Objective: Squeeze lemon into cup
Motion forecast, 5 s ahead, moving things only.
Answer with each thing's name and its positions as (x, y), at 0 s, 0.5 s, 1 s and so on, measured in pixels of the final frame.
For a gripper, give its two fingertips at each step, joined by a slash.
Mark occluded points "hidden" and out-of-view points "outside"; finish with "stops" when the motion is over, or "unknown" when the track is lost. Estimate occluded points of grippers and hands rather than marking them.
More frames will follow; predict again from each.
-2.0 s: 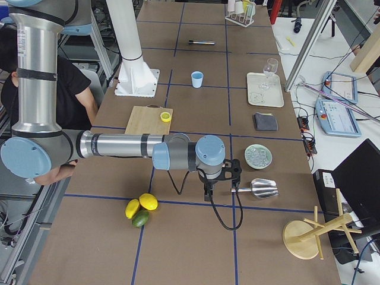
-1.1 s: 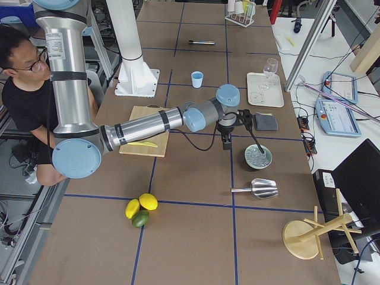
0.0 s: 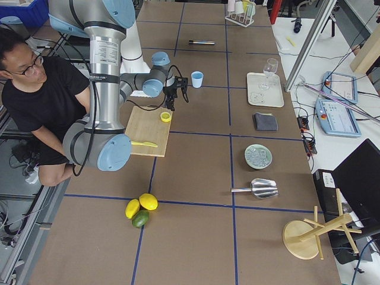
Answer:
robot's right gripper: (176, 99)/(173, 111) (168, 104)/(166, 115) (164, 109)/(162, 120) (164, 112)/(162, 123) (164, 112)/(162, 122) (164, 112)/(162, 122) (164, 113)/(162, 123) stops

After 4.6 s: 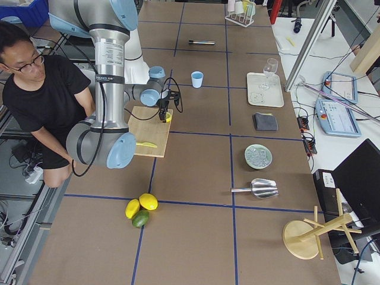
yellow lemon slice: (167, 116) (168, 116) (168, 116) (169, 113) (169, 110) (171, 104) (176, 92) (187, 81) (201, 70) (199, 70) (196, 71)
robot's right gripper: (166, 114)/(164, 122) (166, 114)/(165, 121) (166, 113)/(165, 120) (166, 112)/(165, 119) (167, 110)/(166, 116) (168, 101)/(167, 108) (175, 88)/(173, 96) (191, 73)/(189, 80) (201, 66)/(199, 73) (199, 67)/(196, 73) (194, 69)/(192, 75)

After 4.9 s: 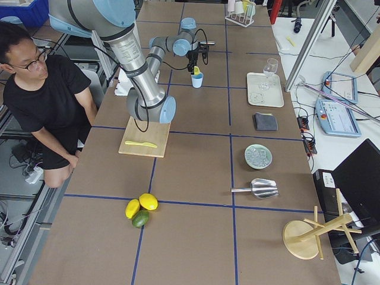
robot's left gripper: outside outside outside outside outside outside (208, 7)/(207, 12) (205, 23)/(205, 29) (205, 32)/(204, 38) (206, 36)/(206, 41) (206, 38)/(206, 44)
robot's right gripper: (194, 68)/(192, 74) (195, 69)/(193, 75) (196, 70)/(193, 76) (197, 67)/(193, 77) (206, 74)/(204, 84) (218, 92)/(220, 103) (226, 109)/(229, 122) (222, 122)/(226, 139) (220, 126)/(223, 143) stops

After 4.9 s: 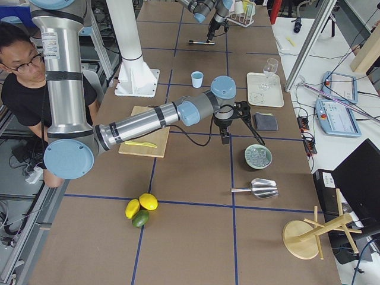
steel muddler with black tip: (202, 42) (202, 42) (202, 42) (205, 39) (208, 34) (216, 33) (223, 33) (218, 29) (213, 28) (204, 40) (201, 48)
robot's left gripper: (207, 38)/(206, 44) (206, 40)/(205, 46) (205, 41)/(204, 46) (205, 43)/(204, 44) (210, 35)/(209, 37) (225, 29)/(224, 31) (227, 30)/(226, 33) (224, 20)/(223, 21) (217, 22)/(217, 23) (206, 35)/(206, 36) (203, 48)/(203, 49)
robot's right gripper: (221, 125)/(224, 142) (221, 125)/(224, 142) (221, 124)/(225, 141) (221, 124)/(225, 141) (221, 124)/(225, 141) (220, 125)/(223, 142) (217, 131)/(219, 149) (215, 134)/(217, 151) (212, 138)/(213, 156) stops

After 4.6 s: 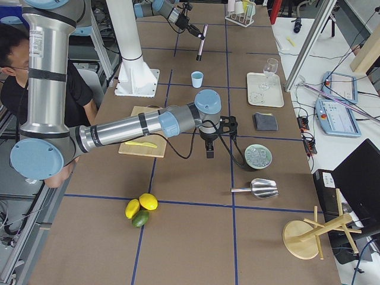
steel muddler with black tip: (202, 43) (201, 50) (200, 56) (200, 61) (200, 63) (200, 65) (206, 55) (212, 44) (217, 35) (212, 33) (207, 31)
robot's left gripper: (205, 38)/(205, 39) (203, 50)/(203, 51) (202, 54)/(202, 55) (202, 59)/(202, 60) (202, 62)/(202, 64) (202, 60)/(202, 61) (209, 45)/(209, 46) (220, 36)/(220, 38) (221, 33)/(221, 34) (218, 29)/(217, 31) (211, 29)/(211, 31)
robot's right gripper: (209, 137)/(210, 155) (209, 137)/(210, 155) (209, 137)/(209, 155) (208, 137)/(209, 155) (208, 137)/(209, 155) (208, 137)/(209, 155) (207, 138)/(208, 156) (202, 149)/(203, 168) (199, 166)/(201, 186) (199, 170)/(201, 190) (205, 165)/(208, 185)

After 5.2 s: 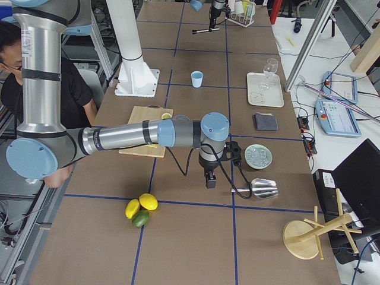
steel muddler with black tip: (205, 30) (206, 33) (206, 36) (206, 38) stops
robot's left gripper: (209, 30)/(209, 32) (208, 34)/(208, 36) (209, 36)/(209, 38) (211, 32)/(211, 39) (220, 21)/(220, 27) (224, 0)/(222, 6) outside outside stops
robot's right gripper: (205, 165)/(208, 185) (205, 165)/(209, 185) (206, 165)/(209, 185) (205, 165)/(208, 185) (205, 164)/(208, 185) (207, 163)/(210, 184) (205, 174)/(206, 194) (205, 175)/(205, 197) stops

